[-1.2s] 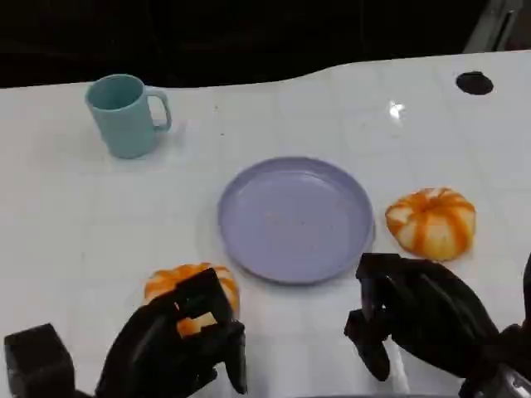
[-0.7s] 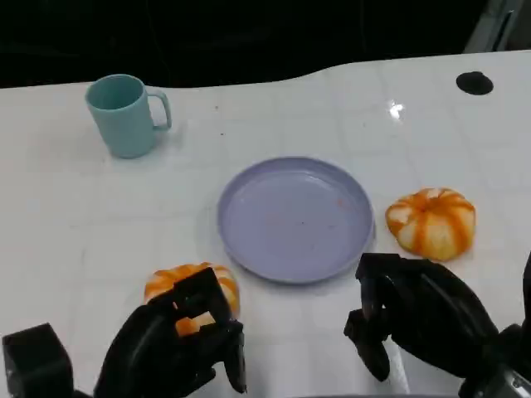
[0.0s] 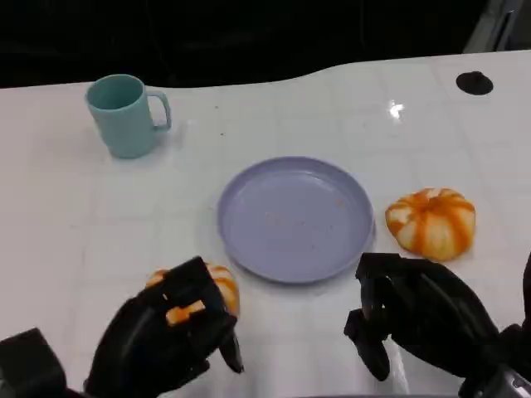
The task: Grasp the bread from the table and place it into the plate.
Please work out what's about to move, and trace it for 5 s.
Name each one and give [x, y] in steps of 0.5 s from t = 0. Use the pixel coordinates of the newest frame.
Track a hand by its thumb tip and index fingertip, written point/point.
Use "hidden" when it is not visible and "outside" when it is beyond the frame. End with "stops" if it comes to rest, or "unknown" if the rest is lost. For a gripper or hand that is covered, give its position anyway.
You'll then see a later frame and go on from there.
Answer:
orange striped bread bun: [191, 303] [191, 303] [191, 303] [191, 303] [197, 300] [175, 288] [177, 250] [202, 216] [245, 203] [266, 210] [265, 224]
left robot hand: [239, 370]/[226, 320] [224, 334]/[237, 248] [197, 353]/[221, 244] [183, 338]/[212, 245] [173, 331]/[212, 270] [162, 317]/[187, 261] [167, 281]/[185, 225] [189, 248]/[208, 190] [227, 235]/[253, 177] [252, 235]/[285, 175] [265, 242]/[294, 163]
right robot hand: [382, 377]/[370, 321] [382, 377]/[370, 321] [379, 379]/[367, 323] [379, 381]/[368, 325] [379, 382]/[368, 326] [380, 382]/[368, 325] [380, 383]/[368, 327] [381, 386]/[369, 330] [382, 391]/[370, 334] [382, 396]/[370, 338] [383, 396]/[371, 339]

